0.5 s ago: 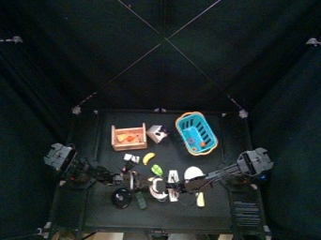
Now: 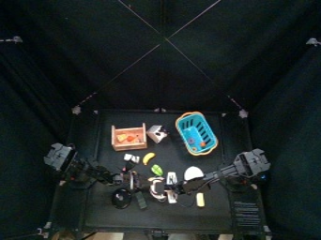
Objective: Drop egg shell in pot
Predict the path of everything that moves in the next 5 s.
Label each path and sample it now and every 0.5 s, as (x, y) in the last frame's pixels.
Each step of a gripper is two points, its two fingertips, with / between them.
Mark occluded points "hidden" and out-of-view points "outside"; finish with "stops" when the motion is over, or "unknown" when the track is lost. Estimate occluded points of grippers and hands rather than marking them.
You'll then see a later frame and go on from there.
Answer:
pale egg shell half: (153, 183) (153, 183) (153, 183) (152, 183) (152, 183) (152, 181) (152, 181) (152, 181) (149, 179) (143, 174) (142, 174)
left gripper: (152, 185)/(152, 182) (152, 186)/(152, 182) (152, 186)/(151, 182) (153, 186)/(151, 182) (153, 186)/(151, 182) (152, 184)/(150, 181) (152, 184)/(150, 181) (152, 183)/(150, 180) (149, 181)/(147, 178) (142, 177)/(141, 174) (142, 176)/(140, 173)
right gripper: (157, 189)/(157, 185) (160, 190)/(160, 186) (163, 191)/(163, 187) (166, 192)/(167, 186) (169, 191)/(170, 177) (165, 191)/(167, 178) (165, 191)/(166, 182) (164, 192)/(165, 187) (162, 193)/(164, 189) stops

